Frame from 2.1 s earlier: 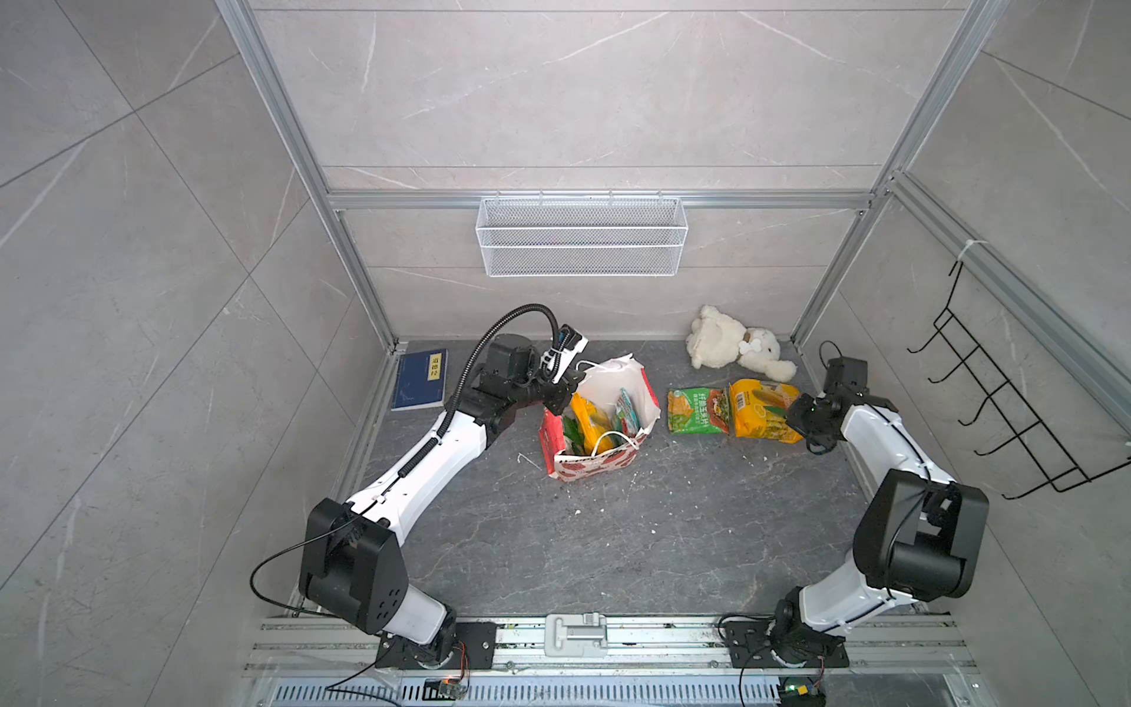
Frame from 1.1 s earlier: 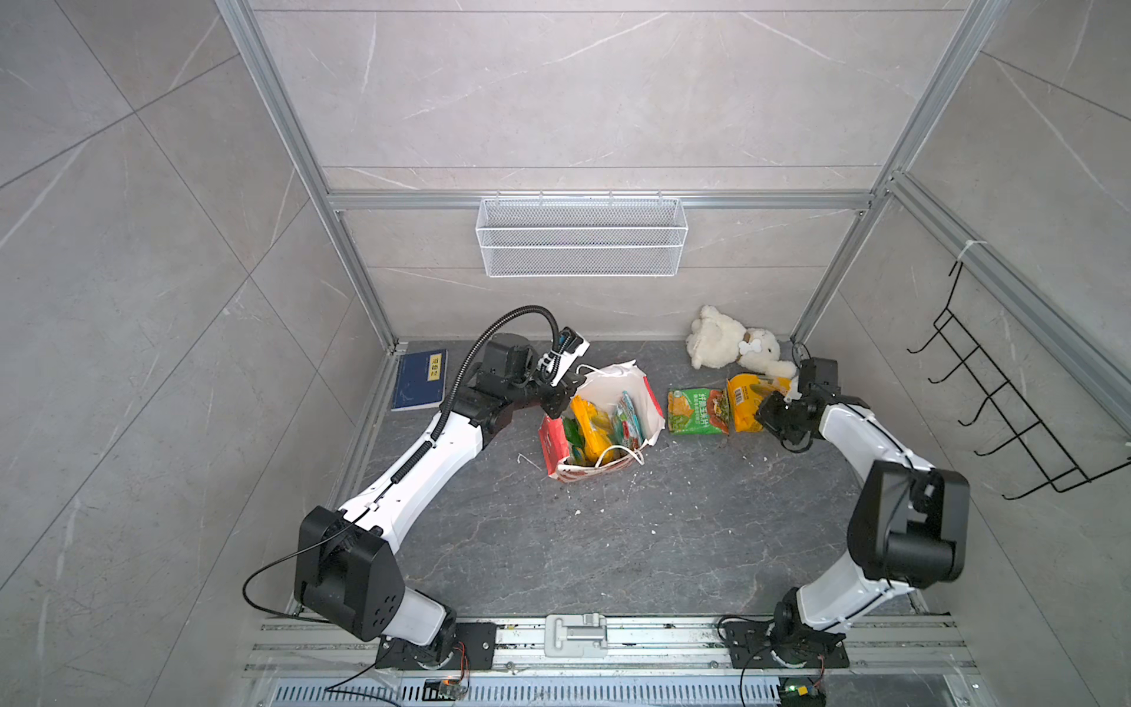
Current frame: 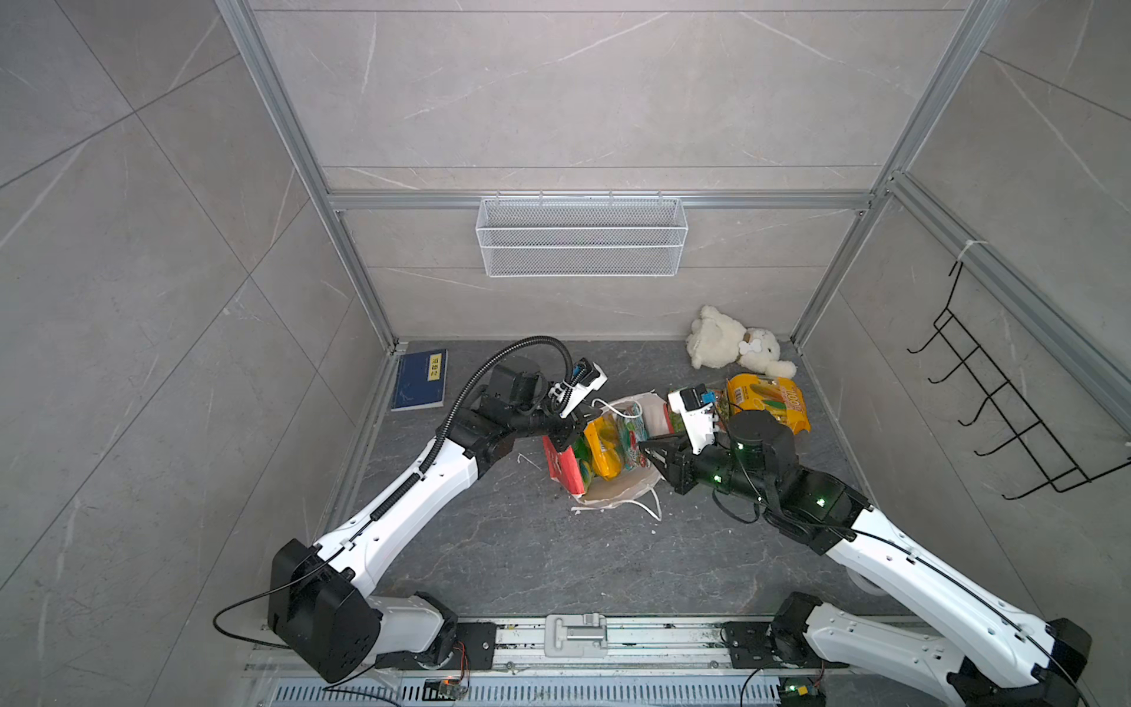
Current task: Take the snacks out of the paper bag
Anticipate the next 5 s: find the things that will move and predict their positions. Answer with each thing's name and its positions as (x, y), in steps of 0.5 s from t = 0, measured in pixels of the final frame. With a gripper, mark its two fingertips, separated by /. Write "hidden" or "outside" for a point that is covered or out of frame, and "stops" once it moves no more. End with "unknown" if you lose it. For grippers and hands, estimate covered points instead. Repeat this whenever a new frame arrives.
right gripper: (638, 452)/(643, 440) (610, 461)/(617, 448) (602, 460)/(611, 448) (596, 460)/(606, 447) (596, 458)/(606, 446) (605, 453)/(615, 441) (620, 454)/(627, 442) (608, 438)/(617, 428) (606, 434)/(613, 424) stops

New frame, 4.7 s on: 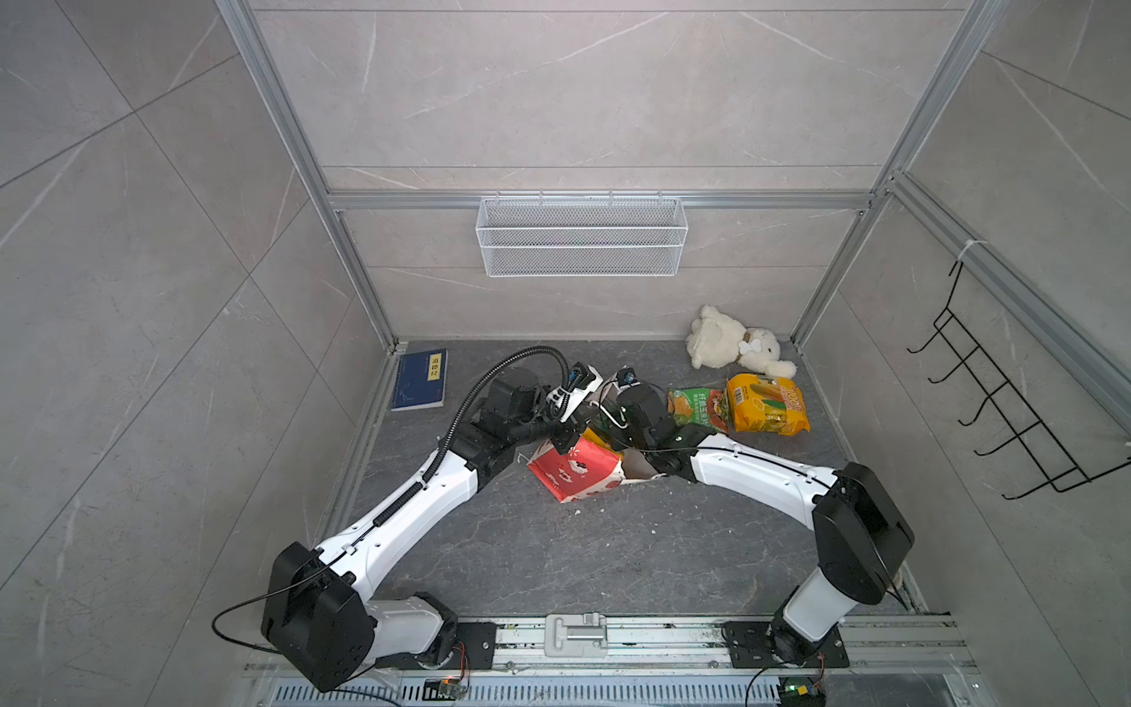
red and white paper bag: (594, 447) (596, 444) (599, 440) (598, 437) (596, 434) (589, 424) (578, 430) (581, 448) (589, 461) stops
teal candy packet: hidden hidden (620, 422) (648, 399) (676, 375) (724, 382) (699, 416) (676, 435) (681, 451) (719, 466) (751, 465)
yellow-green candy packet: hidden hidden hidden hidden hidden hidden (551, 449) (555, 458) (561, 473) stops
orange snack pouch: (601, 445) (603, 447) (604, 445) (602, 444) (600, 442) (589, 433) (579, 430) (580, 440) (583, 452) stops
left gripper: (565, 445)/(571, 442) (567, 447)/(573, 444) (567, 445)/(573, 442) (566, 440)/(571, 436) (564, 434)/(570, 430) (550, 412)/(555, 408) (537, 422)/(542, 419) (539, 452)/(544, 449) (545, 473)/(550, 470) stops
right gripper: (599, 426)/(604, 421) (608, 430)/(613, 424) (633, 430)/(634, 422) (664, 405)/(666, 398) (696, 381)/(698, 374) (729, 378)/(732, 371) (698, 403)/(699, 396) (681, 421)/(681, 414) (688, 435)/(688, 430) (725, 452)/(727, 447) (758, 456)/(764, 451)

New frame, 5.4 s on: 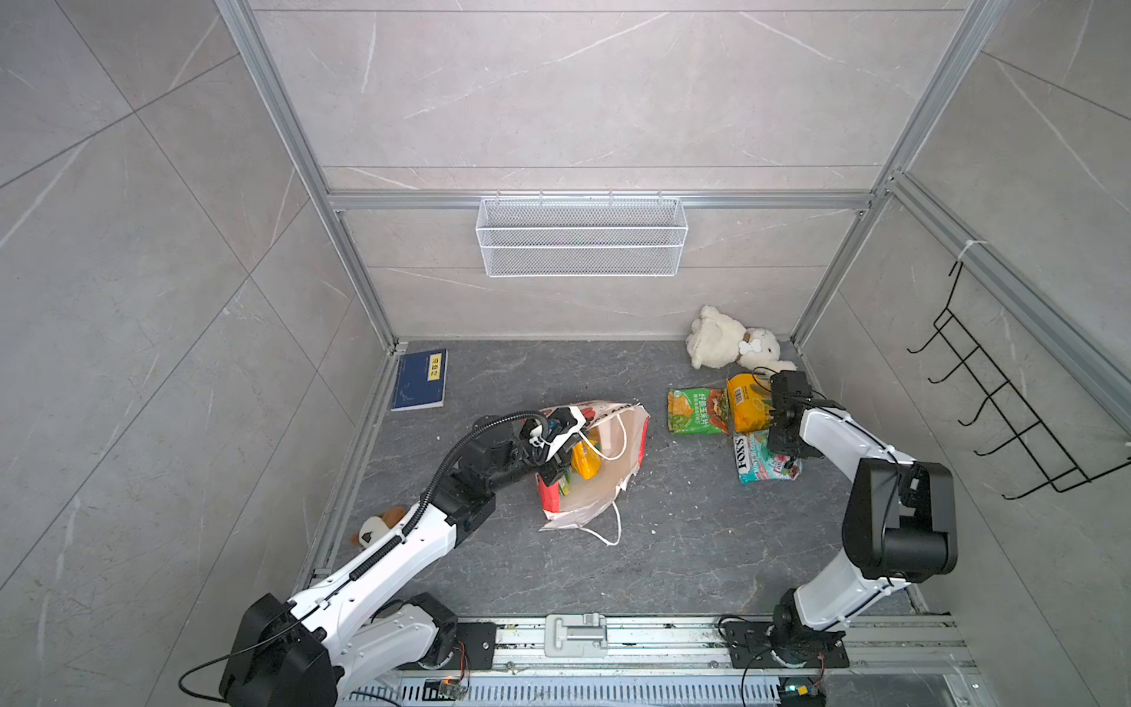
orange snack pouch: (585, 456) (585, 456) (585, 456) (585, 456) (585, 457) (586, 461) (587, 463) (588, 462) (591, 454) (602, 445) (610, 448)
right gripper: (774, 449)/(779, 445) (781, 444)/(792, 444) (741, 461)/(750, 451) (728, 469)/(738, 457) (738, 470)/(748, 458) (711, 439)/(713, 425) (616, 477)/(620, 464) (582, 496)/(591, 482) (579, 483)/(592, 471) (594, 471)/(607, 461) (605, 473)/(616, 462)

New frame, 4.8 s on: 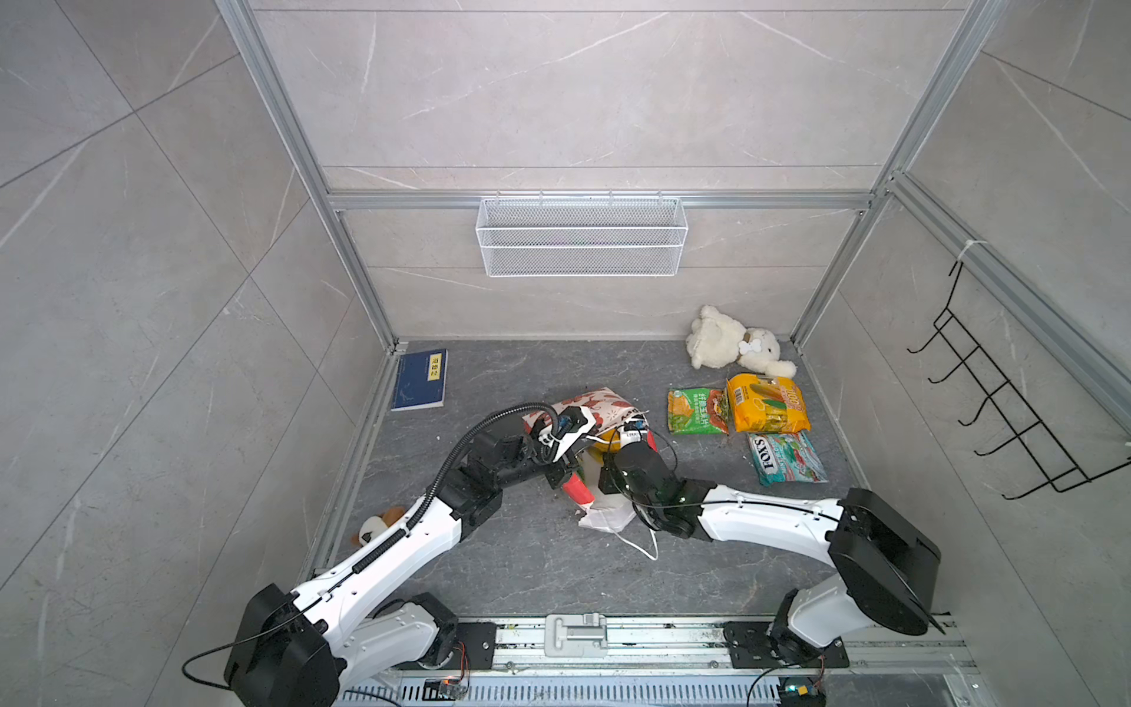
red and white paper bag: (599, 454) (616, 462) (619, 460) (620, 456) (619, 456) (619, 458) (619, 452) (619, 442) (611, 443) stops
right gripper: (603, 468)/(615, 458) (610, 481)/(620, 470) (599, 472)/(609, 462) (580, 500)/(590, 486) (596, 486)/(606, 475) (592, 475)/(605, 465) (603, 461)/(617, 452) (603, 449)/(617, 440) (603, 466)/(614, 455) (592, 466)/(604, 456) (585, 461)/(597, 452)

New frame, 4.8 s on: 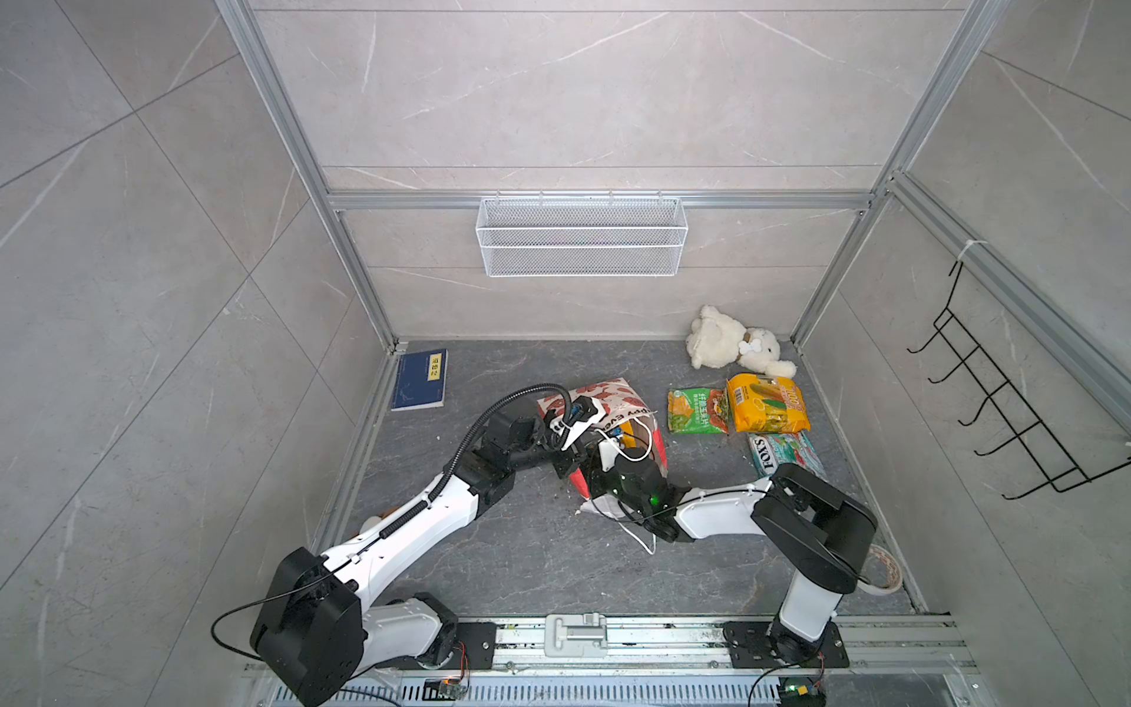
yellow-green candy packet: hidden hidden (598, 460) (605, 465) (617, 481) (682, 467) (682, 456) (663, 467) (687, 467) (709, 461) (712, 463)
right gripper: (585, 463)/(597, 454) (586, 459)/(597, 451) (593, 459)/(600, 454) (607, 466)/(612, 461) (620, 481)/(624, 475) (691, 465)/(695, 460) (684, 451)/(684, 445) (675, 452)/(675, 447) (709, 454)/(714, 451) (719, 444)/(726, 442) (718, 440)/(732, 440)

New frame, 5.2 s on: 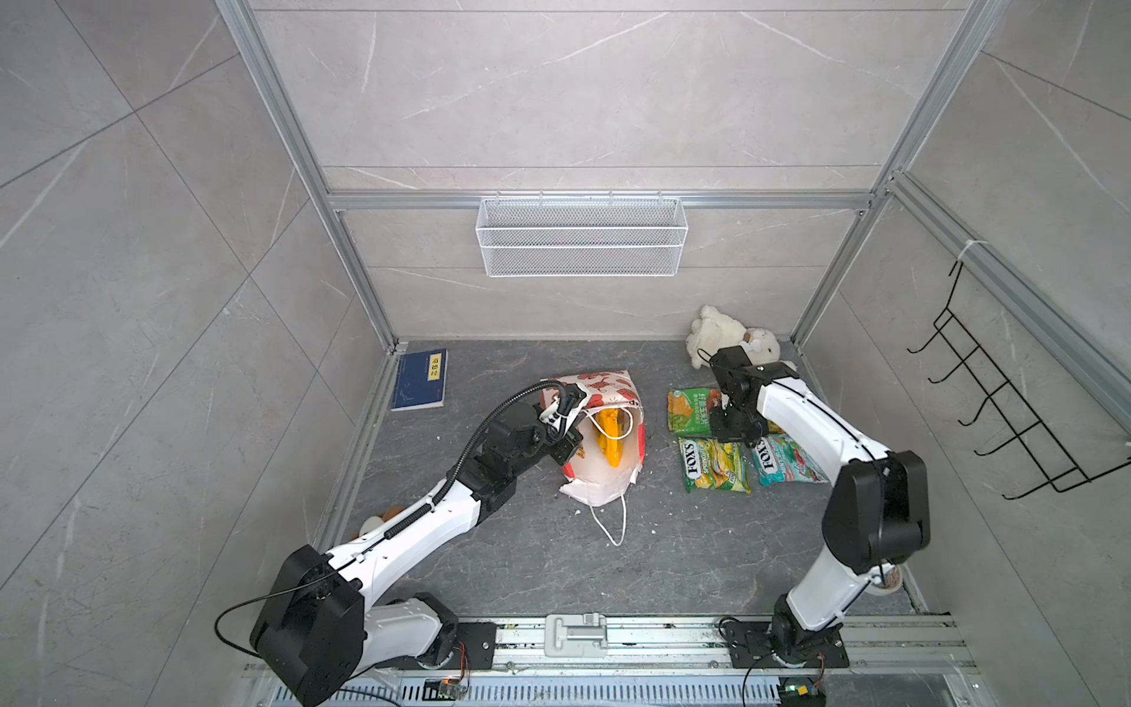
right gripper: (718, 438)/(733, 438) (688, 458)/(704, 459) (666, 474)/(681, 476) (671, 474)/(687, 475) (664, 468)/(676, 467) (617, 474)/(626, 463) (584, 477)/(596, 468) (582, 469)/(595, 460) (577, 466)/(590, 456) (569, 464)/(583, 454) (569, 458)/(583, 447)

